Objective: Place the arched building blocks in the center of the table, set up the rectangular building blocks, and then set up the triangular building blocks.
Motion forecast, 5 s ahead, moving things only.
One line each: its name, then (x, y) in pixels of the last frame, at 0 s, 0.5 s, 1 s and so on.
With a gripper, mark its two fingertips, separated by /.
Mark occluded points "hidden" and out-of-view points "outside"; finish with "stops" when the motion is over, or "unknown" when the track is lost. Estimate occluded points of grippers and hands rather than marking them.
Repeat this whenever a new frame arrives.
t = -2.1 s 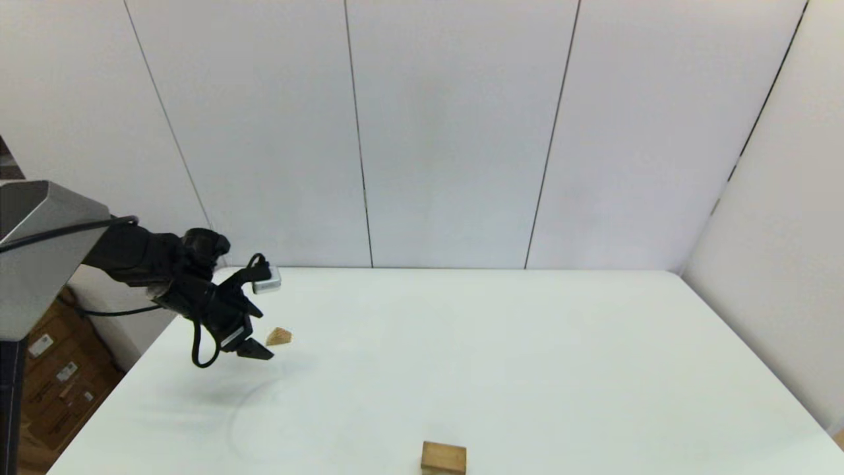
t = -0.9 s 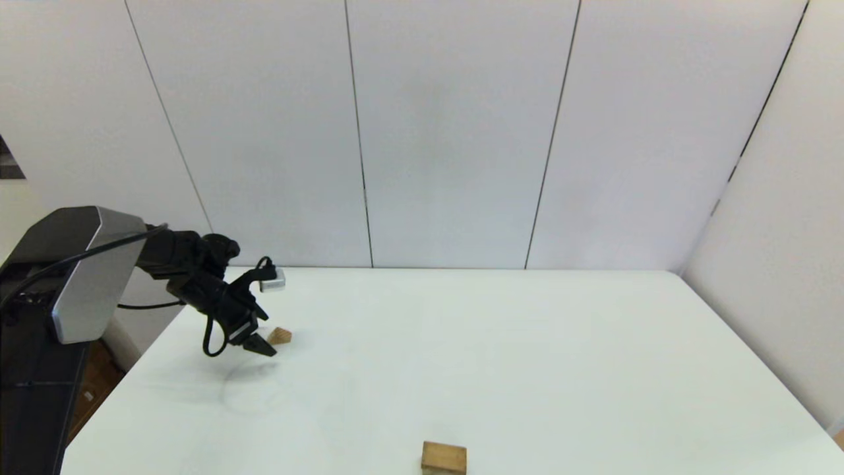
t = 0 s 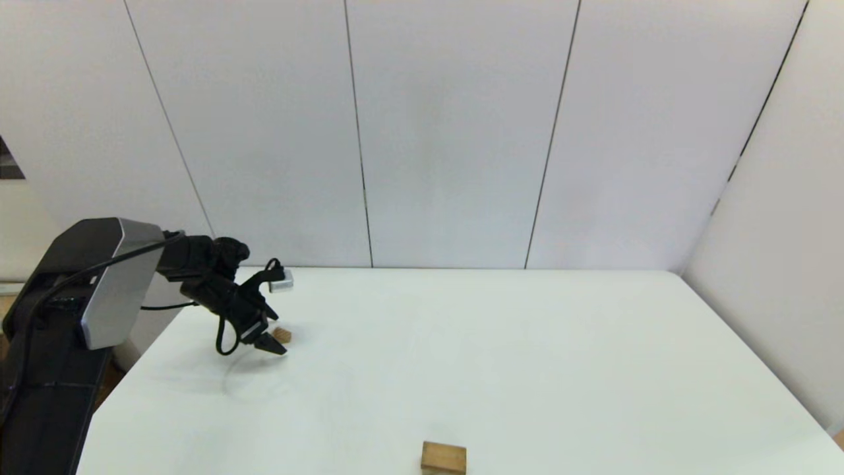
triangular wooden block: (278, 338) (278, 338) (277, 338) (300, 311) (357, 301) (409, 345) (421, 396) (430, 422) (440, 440) (441, 456) (443, 454)
robot's left gripper: (276, 320)/(285, 351) (279, 324)/(285, 346) (282, 332)/(284, 338) (296, 310)/(297, 317) (364, 285)/(365, 295) (429, 344)/(430, 358) (430, 387)/(431, 403) (432, 412)/(433, 428) (450, 431)/(452, 447) (448, 444)/(450, 460) (458, 435)/(460, 451)

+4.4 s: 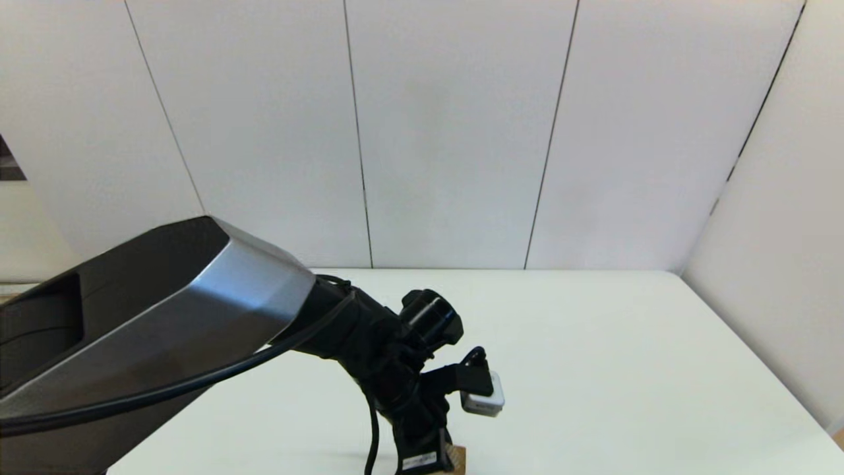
robot's left gripper: (447, 444)/(448, 460) (458, 435)/(460, 450) (456, 435)/(458, 450) (448, 441)/(450, 457) (451, 436)/(452, 452) (450, 440)/(450, 456) (450, 439)/(451, 456) (450, 418)/(453, 469) (430, 322)/(444, 382) (315, 243)/(350, 322) (2, 227)/(100, 308)

